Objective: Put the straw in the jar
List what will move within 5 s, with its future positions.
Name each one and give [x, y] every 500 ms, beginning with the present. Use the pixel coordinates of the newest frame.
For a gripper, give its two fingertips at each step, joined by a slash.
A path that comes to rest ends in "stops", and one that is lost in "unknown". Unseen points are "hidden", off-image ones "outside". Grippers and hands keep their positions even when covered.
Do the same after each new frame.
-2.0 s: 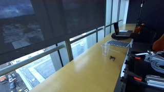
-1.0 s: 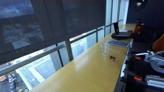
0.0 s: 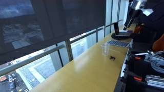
clear plastic straw: [113, 50] [113, 50] [113, 50] [113, 50] [113, 50] [113, 50] [113, 50] [113, 50] [115, 47] [119, 42] [122, 37]
gripper: [128, 27]/[124, 30] [123, 34]/[120, 37] [118, 37]/[115, 40] [116, 42]/[112, 44] [115, 45]/[111, 47] [115, 48]/[111, 51] [113, 49]/[111, 51] [113, 49]/[113, 49] [115, 50]/[114, 50] [119, 44]/[118, 45] [123, 36]/[123, 37]

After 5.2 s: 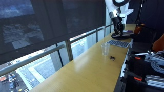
clear plastic straw: [123, 35] [120, 37] [117, 40] [114, 42] [114, 42] [114, 42] [113, 42] [114, 42] [113, 42] stops
gripper: [122, 35]/[122, 36] [118, 36]/[118, 37] [115, 40]/[115, 40] [114, 43]/[113, 44] [114, 43]/[113, 44] [114, 43]/[113, 43] [113, 43]/[113, 43] [113, 44]/[113, 44] [114, 43]/[113, 43] [114, 43]/[113, 43] [112, 43]/[112, 43]

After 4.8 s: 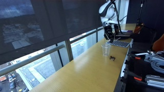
gripper: [113, 43]/[112, 43] [112, 43]/[111, 43] [113, 42]/[108, 41] [114, 41]/[108, 41] [118, 32]/[115, 34] [122, 31]/[124, 33] [119, 35]/[124, 38] [114, 37]/[121, 41] [114, 39]/[123, 42] [113, 39]/[122, 42] [111, 39]/[119, 43]

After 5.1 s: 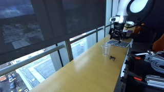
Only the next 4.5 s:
clear plastic straw: [111, 44] [108, 44] [107, 44] [107, 44] [107, 44] [107, 44] [107, 45] [105, 46] stops
gripper: [111, 39]/[119, 43] [108, 37]/[115, 40] [105, 30]/[111, 34] [105, 29]/[110, 32] [106, 34]/[112, 38] [107, 37]/[114, 41] [108, 36]/[115, 40] [108, 35]/[114, 38] [106, 32]/[111, 36] [105, 30]/[109, 33]

